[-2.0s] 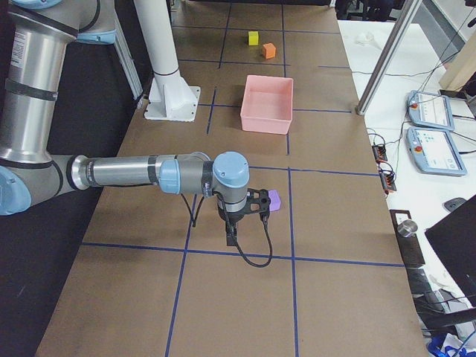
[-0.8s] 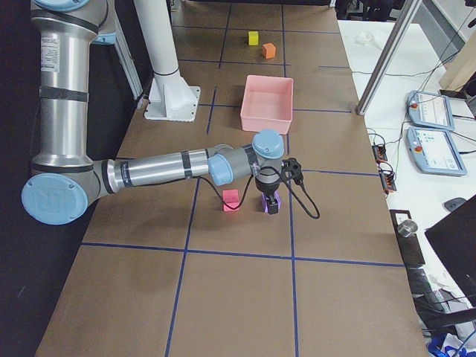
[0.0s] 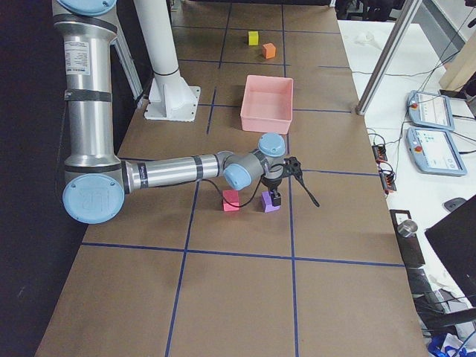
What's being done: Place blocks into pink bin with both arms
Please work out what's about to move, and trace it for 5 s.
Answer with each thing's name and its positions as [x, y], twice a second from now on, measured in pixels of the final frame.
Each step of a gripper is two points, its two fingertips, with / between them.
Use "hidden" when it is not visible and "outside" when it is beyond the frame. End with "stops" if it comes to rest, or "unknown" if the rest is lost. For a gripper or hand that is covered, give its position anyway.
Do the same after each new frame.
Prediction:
purple block: [271, 201] [271, 201] [273, 195] [277, 187] [284, 146] [284, 110] [268, 84] [262, 96] [257, 111] stops
robot's left gripper: outside outside outside outside outside outside outside outside outside [276, 1]/[271, 7] [271, 17]/[268, 23]
robot's right gripper: [269, 185]/[275, 204] [266, 190]/[273, 208] [264, 191]/[271, 208] [273, 183]/[277, 194] [286, 147]/[289, 158] [284, 102]/[283, 112] [268, 81]/[266, 89] [266, 77]/[263, 89] [277, 83]/[275, 96] [291, 114]/[297, 129] [288, 162]/[300, 180]

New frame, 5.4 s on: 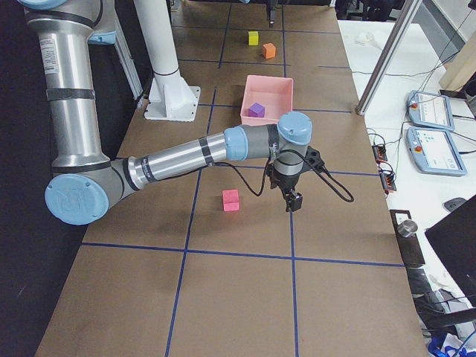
orange block: [269, 51] [269, 51] [269, 51] [269, 51] [269, 51] [271, 50] [278, 48] [280, 56] [277, 71] [270, 95] [267, 106]
robot's left gripper: [268, 22]/[270, 28] [267, 32]/[271, 39] [267, 39]/[272, 47] [266, 44]/[270, 52] [264, 48]/[267, 56] [264, 51]/[267, 56] [272, 49]/[274, 53] [279, 55]/[280, 59] [271, 72]/[273, 77] [267, 70]/[268, 79] [265, 67]/[266, 76]
robot's right gripper: [275, 188]/[289, 208] [261, 208]/[276, 230] [259, 210]/[274, 233] [258, 210]/[273, 233] [258, 210]/[273, 233] [257, 211]/[272, 233] [255, 213]/[269, 236] [244, 219]/[255, 243] [243, 214]/[251, 240] [244, 208]/[252, 233] [243, 194]/[248, 218]

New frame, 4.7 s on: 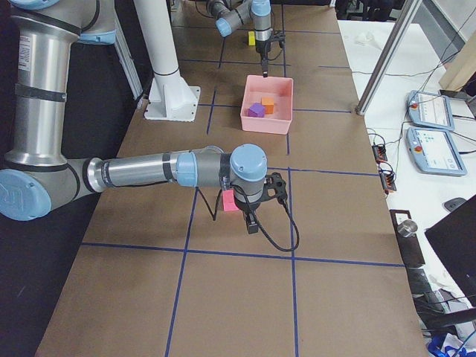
pinkish red block: [231, 200] [231, 200] [231, 200] [231, 200] [231, 200] [231, 195] [236, 182] [248, 148] [260, 115] [269, 93] [269, 102]
robot's left gripper: [265, 69]/[266, 77] [265, 67]/[266, 76] [265, 67]/[266, 76] [265, 67]/[266, 76] [265, 67]/[265, 76] [264, 68]/[265, 77] [267, 63]/[265, 72] [277, 43]/[271, 52] [279, 24]/[273, 31] [270, 17]/[264, 24] [263, 16]/[258, 23]
robot's right gripper: [244, 203]/[251, 228] [242, 188]/[245, 210] [236, 181]/[239, 201] [232, 185]/[234, 204] [230, 191]/[233, 210] [231, 195]/[234, 208] [233, 182]/[236, 194] [247, 150]/[249, 162] [263, 103]/[263, 113] [273, 87]/[271, 97] [278, 87]/[276, 100]

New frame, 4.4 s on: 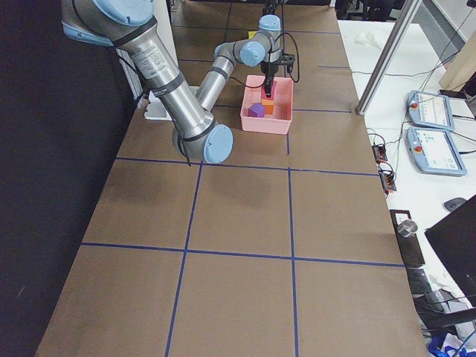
pinkish red block: [269, 90] [269, 99] [269, 109] [269, 115] stops
yellow block: [253, 38] [253, 38] [253, 38] [253, 38] [253, 38] [253, 38] [256, 40] [259, 41] [264, 44] [268, 55] [259, 81]
robot's left gripper: [273, 18]/[266, 25] [265, 16]/[259, 23] [258, 15]/[254, 22] [255, 21]/[255, 27] [253, 29]/[253, 37] [254, 34]/[254, 41] [254, 39]/[254, 44] [255, 40]/[254, 44] [266, 43]/[267, 48] [269, 54]/[270, 60] [265, 68]/[268, 77]
robot's right gripper: [271, 89]/[269, 98] [276, 85]/[274, 98] [284, 97]/[284, 110] [289, 112]/[292, 127] [288, 118]/[292, 133] [286, 119]/[291, 134] [284, 121]/[289, 137] [282, 145]/[290, 162] [266, 187]/[277, 208] [242, 215]/[251, 239] [235, 220]/[243, 245]

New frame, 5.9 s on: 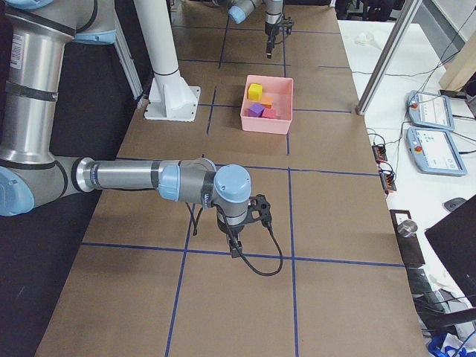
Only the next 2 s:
robot's left gripper: [273, 48]/[270, 58] [286, 16]/[281, 24] outside outside outside

